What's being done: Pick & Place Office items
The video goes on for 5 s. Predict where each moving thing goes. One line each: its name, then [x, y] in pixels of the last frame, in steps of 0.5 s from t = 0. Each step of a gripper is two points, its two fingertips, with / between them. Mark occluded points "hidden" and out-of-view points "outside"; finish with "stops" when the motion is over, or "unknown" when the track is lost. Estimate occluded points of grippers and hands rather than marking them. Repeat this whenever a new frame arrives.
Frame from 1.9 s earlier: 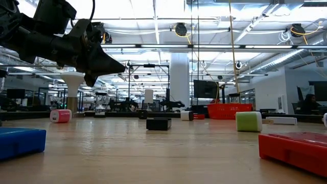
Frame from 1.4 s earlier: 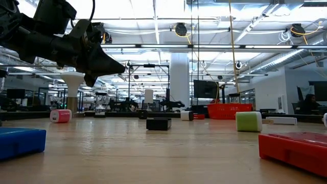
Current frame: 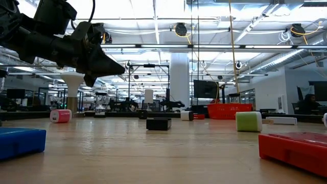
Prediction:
robot's left gripper: [125, 70]/[125, 70] [125, 70]/[125, 70] [125, 70]/[125, 70] [125, 71]/[125, 70] [125, 71]/[125, 71] [123, 70]/[123, 70] [133, 71]/[133, 70] [147, 51]/[147, 51] [123, 61]/[123, 61] [137, 82]/[143, 79] [146, 111]/[174, 102]
robot's right gripper: outside outside outside outside outside outside [280, 70]/[280, 70] [220, 81]/[220, 81] [215, 79]/[215, 79] [216, 79]/[216, 79] [219, 78]/[219, 78]

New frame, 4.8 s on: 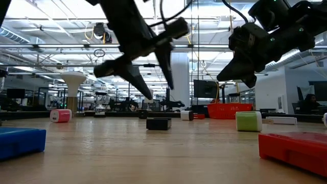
small black box: [159, 124] [152, 124] [144, 124] [141, 123] [138, 123] [114, 68] hidden hidden hidden hidden hidden
robot's left gripper: [152, 100]/[172, 90] [145, 123]/[175, 114] [128, 123]/[146, 121] [126, 118]/[156, 113] [130, 129]/[150, 126] [127, 81]/[141, 77] outside outside outside outside outside
robot's right gripper: [217, 79]/[217, 79] [220, 79]/[220, 79] [222, 82]/[222, 82] [223, 83]/[223, 83] [223, 83]/[223, 83] [222, 83]/[222, 83] [222, 82]/[222, 82] stops

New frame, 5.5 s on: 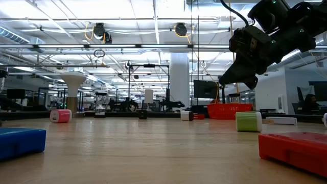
robot's left gripper: outside outside outside outside outside [81, 23]/[82, 21] [141, 42]/[141, 42] [144, 60]/[144, 60] [125, 70]/[125, 70] [129, 73]/[132, 72] [166, 68]/[167, 68]
robot's right gripper: [219, 82]/[219, 82] [219, 81]/[219, 81] [219, 81]/[219, 81] [219, 81]/[219, 81] [219, 81]/[219, 81] [213, 71]/[213, 71] [209, 70]/[209, 70] [209, 68]/[209, 68] [207, 70]/[207, 70] [208, 68]/[208, 68] [283, 43]/[283, 43]

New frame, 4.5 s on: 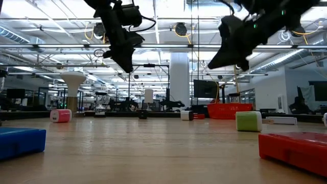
pink sand hourglass: hidden hidden hidden hidden hidden hidden hidden hidden [279, 36] [236, 67] [221, 87]
robot's left gripper: [129, 73]/[132, 72] [166, 68]/[167, 68] [162, 62]/[162, 62] [162, 64]/[162, 64] [162, 64]/[162, 64] [162, 65]/[162, 65] [162, 65]/[162, 65] [162, 65]/[162, 65] [161, 70]/[160, 69] [161, 74]/[161, 74] [160, 75]/[161, 74]
robot's right gripper: [208, 68]/[208, 68] [283, 43]/[283, 43] outside outside outside outside outside outside [247, 21]/[254, 33] [224, 59]/[232, 62] [211, 83]/[217, 84]

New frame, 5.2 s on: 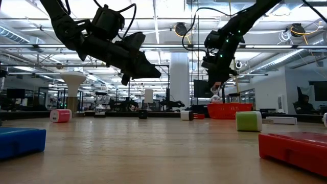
pink sand hourglass: [216, 95] [220, 104] stops
robot's left gripper: [160, 75]/[161, 74] [160, 75]/[161, 75] [160, 75]/[161, 75] [160, 75]/[161, 75] [160, 75]/[161, 74] [160, 75]/[161, 74] [159, 56]/[159, 55] [158, 45]/[158, 44] [156, 38]/[156, 38] [130, 46]/[130, 46] [121, 56]/[121, 55]
robot's right gripper: [209, 88]/[215, 88] [213, 98]/[218, 98] [211, 97]/[218, 98] [210, 92]/[218, 92] [207, 67]/[213, 68] [194, 47]/[195, 48] [186, 51]/[186, 51] [190, 37]/[190, 37] [193, 41]/[193, 41] [220, 57]/[220, 57] [223, 60]/[223, 60]

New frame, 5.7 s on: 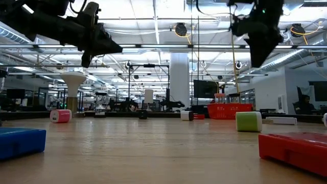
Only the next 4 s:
flat white box: [282, 121] [282, 121] [282, 121] [282, 121] [270, 121] [270, 121] [248, 118] [211, 112] [175, 107]
robot's left gripper: [123, 49]/[123, 49] [122, 51]/[123, 50] [122, 51]/[123, 50] [122, 51]/[122, 51] [121, 59]/[121, 58] [120, 60]/[121, 59] [121, 59]/[121, 59] [118, 66]/[118, 66] [116, 71]/[116, 71]
robot's right gripper: [255, 67]/[258, 68] [273, 103]/[279, 102] [281, 120]/[287, 118] [281, 121]/[287, 120] [228, 96]/[229, 97] [257, 108]/[268, 107] [262, 125]/[276, 126] [236, 111]/[243, 114] [183, 108]/[186, 110]

